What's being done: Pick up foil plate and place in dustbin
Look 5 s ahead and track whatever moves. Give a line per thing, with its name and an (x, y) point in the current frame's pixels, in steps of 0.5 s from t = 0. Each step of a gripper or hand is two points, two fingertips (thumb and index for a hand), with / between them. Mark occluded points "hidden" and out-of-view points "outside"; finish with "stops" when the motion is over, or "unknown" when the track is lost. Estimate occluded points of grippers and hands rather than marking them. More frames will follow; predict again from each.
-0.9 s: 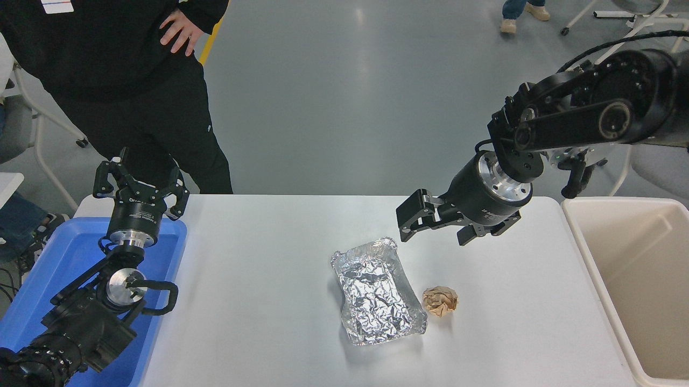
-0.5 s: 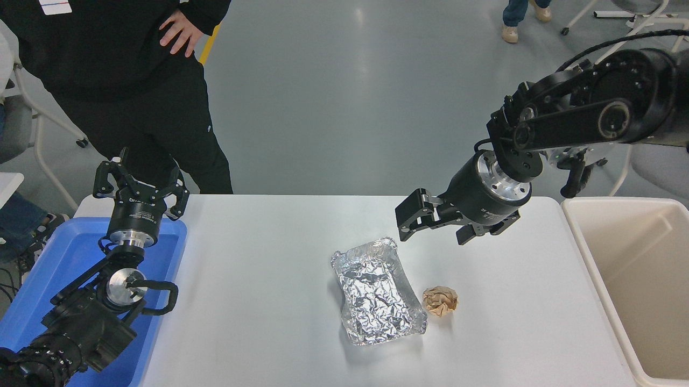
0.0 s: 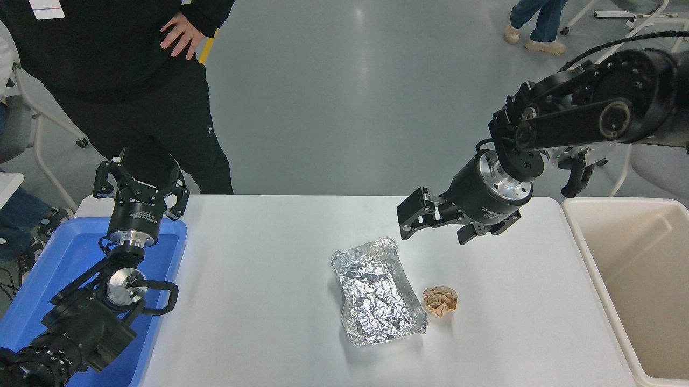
aluminium foil tray: (377, 292) (377, 292) (377, 292) (377, 292) (377, 292) (377, 292) (377, 292) (376, 291) (374, 285) (368, 263) (370, 215)
robot's right gripper: (411, 235)/(463, 239) (413, 225)/(464, 230) (414, 230)/(465, 239) (390, 245)/(438, 252) (391, 248)/(433, 252) (399, 259)/(438, 264) (390, 283)/(428, 287) (399, 296)/(417, 297) (409, 299)/(409, 299) (405, 277)/(405, 277) (410, 225)/(410, 225)

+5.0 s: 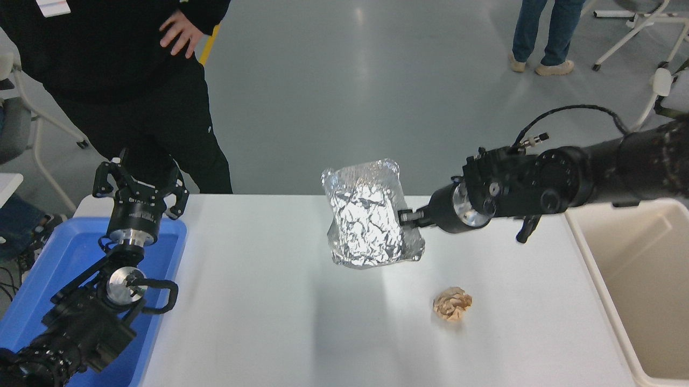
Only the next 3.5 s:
aluminium foil tray: (370, 214) (397, 146) (459, 120) (616, 105) (680, 193) (670, 242) hidden hidden
human hand: (160, 29)/(162, 45) (162, 33)/(164, 49) (165, 37)/(166, 53) (160, 45)/(161, 61) (157, 42)/(158, 59) (171, 31)/(173, 47) (183, 23)/(185, 39) (179, 13)/(183, 28)
robot's right gripper: (410, 223)/(410, 223) (437, 158)/(437, 158) (492, 133)/(492, 133) (657, 140)/(657, 140) outside outside outside (679, 208)/outside

